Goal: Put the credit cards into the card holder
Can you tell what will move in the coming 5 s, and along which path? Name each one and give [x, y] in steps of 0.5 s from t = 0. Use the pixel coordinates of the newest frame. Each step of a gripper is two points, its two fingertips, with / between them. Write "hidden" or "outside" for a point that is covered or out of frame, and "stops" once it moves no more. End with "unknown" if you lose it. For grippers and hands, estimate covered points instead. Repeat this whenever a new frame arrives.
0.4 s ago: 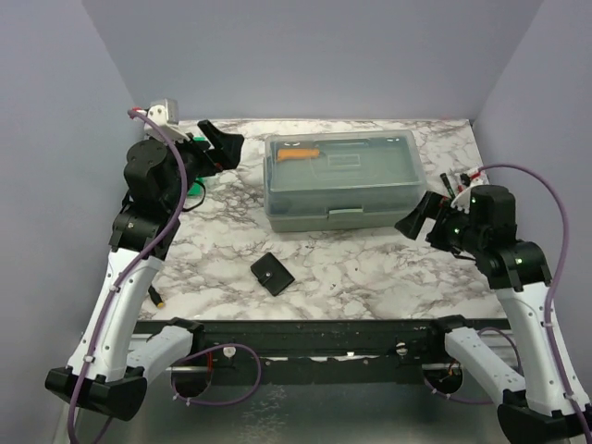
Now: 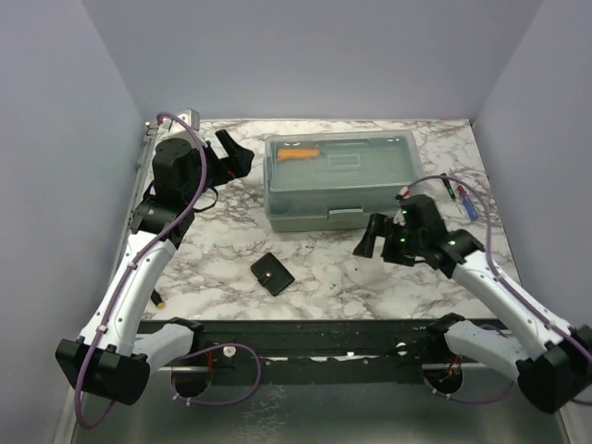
translucent grey-green toolbox: [344, 180] [343, 174] [342, 167] [340, 160] [339, 154] [338, 147] [337, 140] [336, 135] stops
robot's left gripper: [221, 160]/[251, 152] [230, 174]/[260, 167] [237, 178]/[268, 175] [237, 180]/[268, 176] [241, 183]/[271, 179] [240, 195]/[270, 192] [237, 208]/[267, 201] [202, 185]/[231, 171] [192, 160]/[219, 155] [194, 159]/[213, 156] [198, 162]/[206, 161]
robot's right gripper: [355, 251]/[383, 258] [318, 240]/[347, 244] [310, 214]/[338, 221] [320, 223]/[348, 231] [304, 205]/[331, 208] [298, 186]/[324, 189] [306, 190]/[333, 193] [308, 235]/[334, 232] [325, 240]/[351, 236] [329, 244]/[356, 240] [329, 244]/[356, 241]

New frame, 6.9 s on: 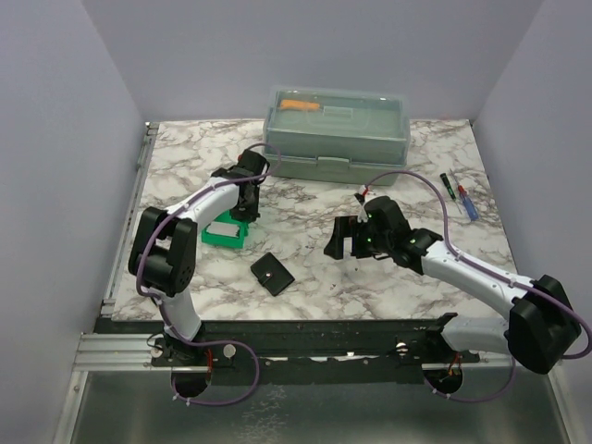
black card holder: [272, 274] [272, 274] [272, 274] [272, 274] [272, 274] [272, 273] [279, 270] [294, 269] [302, 271] [308, 271] [313, 269]
robot's left gripper: [244, 220]/[248, 220] [244, 228]/[255, 230] [228, 209]/[260, 210] [252, 264]/[265, 258] [259, 287]/[263, 285] [263, 287]/[266, 285] [268, 286]/[271, 284] [281, 273]/[293, 266] [297, 270]/[307, 267] [306, 268]/[306, 268] [297, 265]/[298, 265]
robot's right gripper: [325, 250]/[351, 248] [324, 251]/[350, 249] [281, 267]/[308, 256] [272, 276]/[297, 269] [280, 267]/[298, 268] [279, 273]/[288, 274] [284, 269]/[287, 269] [309, 269]/[309, 269] [315, 269]/[315, 269] [321, 269]/[321, 269] [322, 270]/[326, 270]

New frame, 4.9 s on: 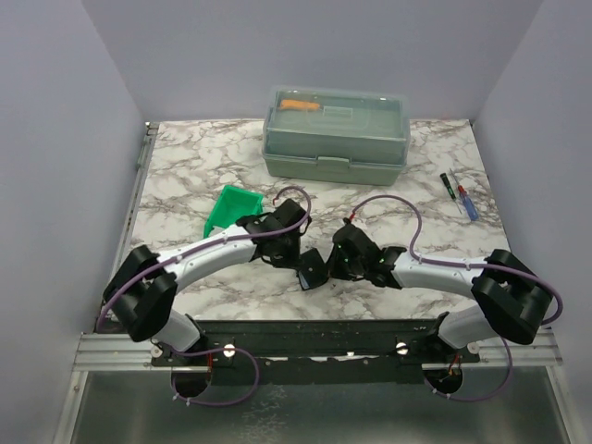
black card holder: [313, 269] [317, 268] [320, 266] [320, 266] [322, 266] stops
robot's left gripper: [299, 267]/[299, 267] [306, 260]/[306, 260] [308, 259]/[308, 259] [302, 263]/[303, 263] [296, 263]/[297, 263] [298, 260]/[298, 260] [298, 260]/[298, 260] [294, 258]/[294, 258] [301, 253]/[301, 253] stops
robot's right gripper: [324, 270]/[324, 270] [311, 262]/[335, 262] [315, 266]/[327, 264] [324, 265]/[330, 265] [335, 264]/[361, 266] [309, 263]/[324, 261] [308, 267]/[324, 265] [342, 261]/[361, 263] [305, 258]/[328, 256] [309, 261]/[320, 260] [308, 261]/[325, 261]

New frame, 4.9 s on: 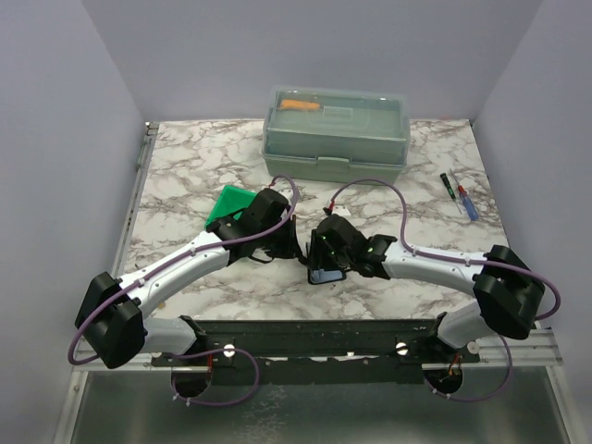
robot's left gripper: [301, 254]/[301, 254] [299, 255]/[299, 255] [299, 255]/[299, 255] [295, 254]/[295, 254] [295, 253]/[295, 253] [300, 248]/[300, 248] [301, 247]/[302, 247] [297, 250]/[298, 250] [287, 260]/[287, 260] stops
robot's right gripper: [308, 261]/[323, 260] [306, 261]/[325, 260] [311, 266]/[325, 266] [318, 262]/[328, 263] [330, 258]/[347, 261] [326, 261]/[350, 263] [320, 262]/[337, 263] [327, 263]/[340, 264] [330, 259]/[348, 260] [305, 263]/[329, 259] [300, 265]/[325, 261]

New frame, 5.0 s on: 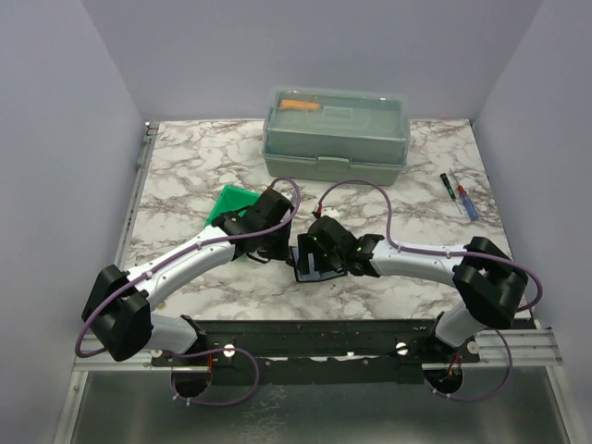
robot's left gripper: [288, 256]/[288, 256] [287, 256]/[288, 256] [286, 256]/[287, 256] [275, 260]/[289, 261] [299, 256]/[309, 256] [298, 258]/[314, 257] [294, 256]/[315, 255] [292, 256]/[311, 255] [281, 263]/[299, 263] [273, 249]/[297, 248] [210, 224]/[237, 208]
robot's right gripper: [300, 265]/[325, 261] [306, 264]/[322, 262] [307, 263]/[328, 261] [304, 266]/[329, 263] [316, 270]/[328, 269] [315, 267]/[322, 266] [312, 267]/[320, 265] [312, 267]/[320, 266] [315, 263]/[336, 260] [332, 259]/[348, 259] [294, 245]/[317, 239]

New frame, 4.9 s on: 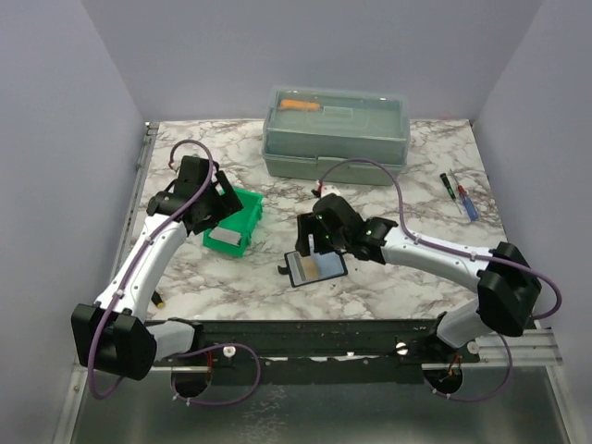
small green plastic bin: [233, 219] [233, 219] [233, 219] [233, 219] [233, 219] [232, 221] [230, 228] [227, 231] stops
black credit card: hidden hidden hidden hidden hidden hidden hidden hidden [217, 239] [222, 228] [244, 189]
robot's left gripper: [212, 223]/[239, 207] [158, 230]/[179, 203] [184, 246]/[202, 218] [210, 251]/[226, 225] [219, 256]/[233, 232] [219, 254]/[230, 233] [221, 247]/[225, 240] [223, 244]/[223, 242] [220, 237]/[220, 237] [216, 234]/[216, 234] [245, 194]/[245, 194]
robot's right gripper: [297, 246]/[320, 241] [233, 224]/[253, 208] [254, 232]/[278, 221] [294, 244]/[320, 235] [302, 239]/[329, 230] [304, 238]/[331, 229] [303, 238]/[330, 229] [302, 238]/[329, 230] [301, 239]/[328, 231] [301, 239]/[328, 231] [305, 244]/[329, 238]

